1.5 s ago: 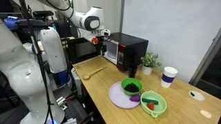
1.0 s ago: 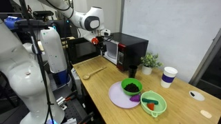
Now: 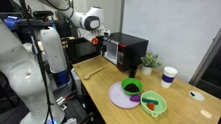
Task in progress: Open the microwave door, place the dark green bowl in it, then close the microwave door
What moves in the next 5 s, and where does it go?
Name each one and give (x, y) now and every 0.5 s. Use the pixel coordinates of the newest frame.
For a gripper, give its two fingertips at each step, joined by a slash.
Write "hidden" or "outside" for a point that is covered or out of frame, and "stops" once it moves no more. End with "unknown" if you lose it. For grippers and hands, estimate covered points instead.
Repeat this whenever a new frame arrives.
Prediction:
gripper: (104, 55)/(97, 51) (104, 55)/(97, 51) (104, 55)/(97, 51) (104, 55)/(97, 51) (104, 55)/(97, 51) (104, 55)/(98, 52) (114, 61)/(107, 56) (123, 69)/(114, 64) (130, 77)/(120, 73) stops

